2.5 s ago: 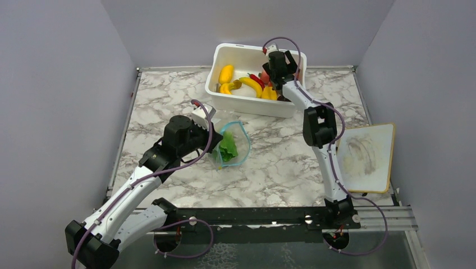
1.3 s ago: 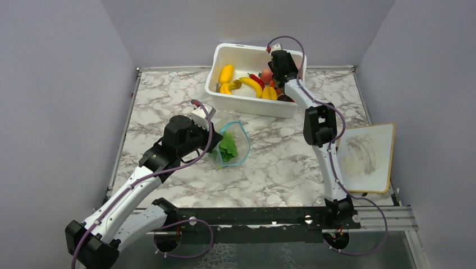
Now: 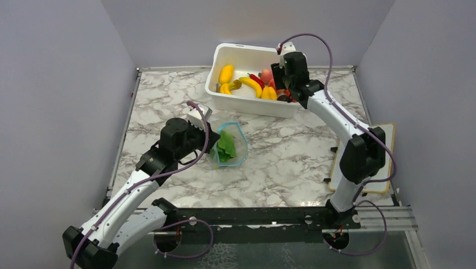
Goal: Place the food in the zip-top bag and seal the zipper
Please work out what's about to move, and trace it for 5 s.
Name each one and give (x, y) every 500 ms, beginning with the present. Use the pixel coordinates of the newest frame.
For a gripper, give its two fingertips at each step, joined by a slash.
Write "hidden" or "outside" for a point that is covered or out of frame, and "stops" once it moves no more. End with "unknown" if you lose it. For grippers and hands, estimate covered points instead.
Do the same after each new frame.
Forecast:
orange peach: hidden hidden hidden (241, 153) (244, 152) (242, 152) (242, 151) (242, 150) (241, 142) (240, 135) (239, 132)
robot's left gripper: (220, 135)/(220, 135) (220, 135)/(220, 135) (225, 132)/(225, 132) (228, 132)/(228, 132) (229, 133)/(229, 133) (229, 133)/(229, 133) (231, 132)/(231, 132) (231, 132)/(231, 132) (231, 133)/(231, 133) (233, 136)/(233, 136) (233, 137)/(233, 137)
robot's right gripper: (278, 80)/(290, 76) (274, 110)/(284, 107) (262, 134)/(268, 131) (247, 137)/(250, 135) (241, 154)/(249, 147) (241, 154)/(250, 147) (239, 156)/(250, 145) (240, 151)/(248, 145) (233, 143)/(241, 137) (234, 131)/(243, 126) (234, 131)/(249, 125)

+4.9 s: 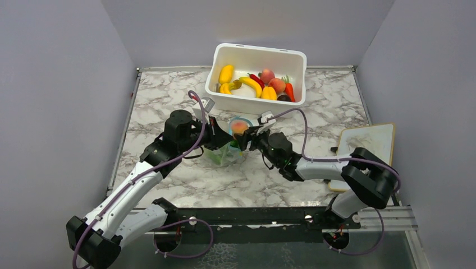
clear zip-top bag with blue zipper: (229, 143) (228, 147) (228, 149) (229, 144) (231, 141) (228, 143) (229, 147) (230, 150) (231, 152) stops
green lettuce leaf: (222, 152) (220, 154) (218, 155) (224, 149) (228, 144) (220, 148) (222, 152) stops
orange peach: (239, 129) (241, 145) (240, 157) (229, 156) (226, 154) (222, 156) (225, 160) (227, 163) stops
robot's left gripper: (233, 137)/(233, 137) (232, 136)/(232, 136) (232, 136)/(232, 136) (229, 135)/(229, 135) (222, 130)/(222, 130) (220, 131)/(220, 131) (225, 136)/(225, 136) (227, 136)/(227, 136) stops
robot's right gripper: (235, 133)/(248, 127) (244, 139)/(255, 134) (247, 150)/(256, 146) (245, 145)/(245, 145) (245, 132)/(245, 132) (243, 137)/(243, 137) (243, 142)/(250, 139) (249, 122)/(262, 116) (258, 91)/(274, 86) (253, 79)/(272, 75) (256, 74)/(275, 71)

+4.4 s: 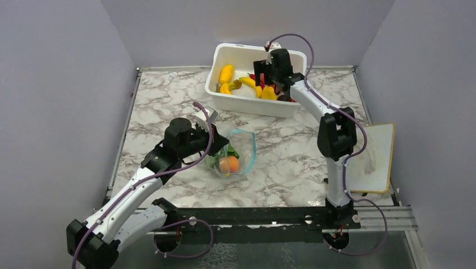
pink-red peach: (266, 76) (266, 76) (267, 76) (269, 77) (269, 77) (271, 77) (274, 84) (266, 113) (249, 141) (240, 149) (236, 151)
robot's right gripper: (254, 80)/(273, 76) (255, 74)/(273, 71) (260, 78)/(277, 76) (263, 73)/(274, 72) (263, 77)/(274, 75) (265, 73)/(276, 72) (274, 80)/(285, 78) (271, 111)/(279, 107) (248, 146)/(254, 139) (241, 150)/(247, 142) (236, 150)/(244, 141)

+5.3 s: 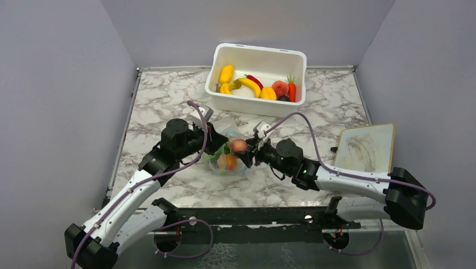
clear zip-top bag with blue zipper: (227, 152) (228, 148) (229, 146) (227, 144) (231, 147) (232, 147) (234, 145) (237, 143) (252, 141) (278, 152) (280, 156)
green lettuce leaf: (218, 154) (220, 155) (221, 155) (221, 155) (222, 154) (225, 153) (229, 151) (235, 149) (253, 148) (290, 163) (289, 164)
orange peach: (227, 162) (232, 158) (231, 158) (233, 158) (230, 160) (228, 161) (228, 159) (230, 158) (249, 158) (274, 162) (279, 167)
pink-red peach: (238, 146) (237, 141) (235, 132) (230, 132) (234, 135) (237, 136) (240, 134) (244, 131) (264, 129) (297, 136) (297, 142)
robot's left gripper: (228, 138)/(228, 138) (229, 139)/(229, 139) (229, 139)/(229, 139) (230, 140)/(230, 140) (229, 137)/(229, 137) (230, 135)/(230, 135) (231, 135)/(231, 135) (230, 132)/(230, 132) (232, 129)/(232, 129) (232, 124)/(243, 130) (220, 107)/(240, 111)
robot's right gripper: (236, 150)/(245, 140) (232, 144)/(242, 135) (230, 135)/(241, 127) (222, 138)/(236, 129) (234, 141)/(251, 131) (255, 157)/(265, 157) (248, 160)/(257, 161) (251, 143)/(251, 143) (263, 136)/(264, 136) (287, 135)/(288, 135) (298, 141)/(299, 141)

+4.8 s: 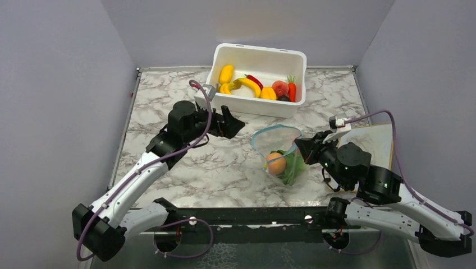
clear zip-top bag with blue zipper: (280, 154) (280, 158) (277, 160) (270, 159) (262, 158) (259, 157) (258, 156) (257, 156) (255, 155) stops
green lettuce leaf: (291, 165) (287, 162) (287, 171) (279, 169) (271, 166) (268, 165) (267, 164) (266, 163) (264, 161) stops
orange peach: (275, 163) (283, 172) (275, 175) (269, 174) (263, 173) (260, 171) (259, 170) stops
pink-red peach: (303, 145) (291, 139) (295, 143) (284, 143) (274, 143) (271, 142) (270, 141) (269, 140) (267, 140) stops
robot's left gripper: (226, 117)/(244, 123) (218, 98)/(239, 103) (227, 81)/(242, 86) (224, 66)/(236, 73) (221, 71)/(232, 78) (220, 69)/(231, 77) (222, 69)/(230, 75) (228, 73)/(230, 75) (231, 67)/(238, 71) (225, 66)/(236, 73) (222, 69)/(232, 75)
robot's right gripper: (296, 139)/(297, 139) (296, 145)/(297, 145) (282, 148)/(283, 147) (277, 145)/(278, 145) (273, 143)/(273, 143) (271, 143)/(272, 143) (270, 140)/(271, 140) stops

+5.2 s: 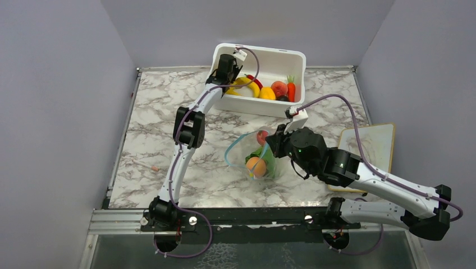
clear zip-top bag with blue zipper: (253, 154) (252, 153) (252, 152) (253, 152) (255, 152) (260, 154) (260, 154) (251, 149) (244, 148) (239, 147) (243, 149)
green lettuce leaf: (261, 160) (260, 158) (260, 158) (261, 158) (262, 158) (267, 160) (267, 160) (258, 154) (252, 152) (246, 147) (248, 150)
orange peach: (256, 167) (255, 165) (255, 165) (256, 164) (258, 165) (262, 167) (261, 167) (255, 161) (250, 162) (244, 158) (251, 163)
pink-red peach: (263, 137) (264, 137) (263, 137) (263, 136) (265, 137) (271, 138) (270, 139) (260, 133) (247, 133) (242, 129) (240, 130)
yellow squash: hidden (224, 74) (224, 74) hidden hidden hidden hidden hidden hidden hidden (244, 65)
small yellow banana: (234, 88) (237, 89) (239, 89) (239, 89) (240, 89) (246, 91) stops
robot's left gripper: (225, 71)/(231, 74) (237, 78)/(242, 81) (229, 70)/(241, 76) (223, 71)/(235, 77) (226, 71)/(232, 74) (242, 81)/(248, 84) (238, 72)/(249, 77) (227, 67)/(238, 77) (226, 79)/(235, 88) (231, 81)/(237, 87) (232, 75)/(240, 80)
robot's right gripper: (267, 137)/(268, 137) (267, 136)/(268, 136) (268, 136)/(269, 136) (269, 135)/(270, 135) (271, 136)/(272, 136) (276, 138)/(277, 138) (275, 138)/(276, 138) (266, 131)/(266, 131) (256, 128)/(257, 128) (251, 126)/(252, 125) (256, 132)/(257, 132)

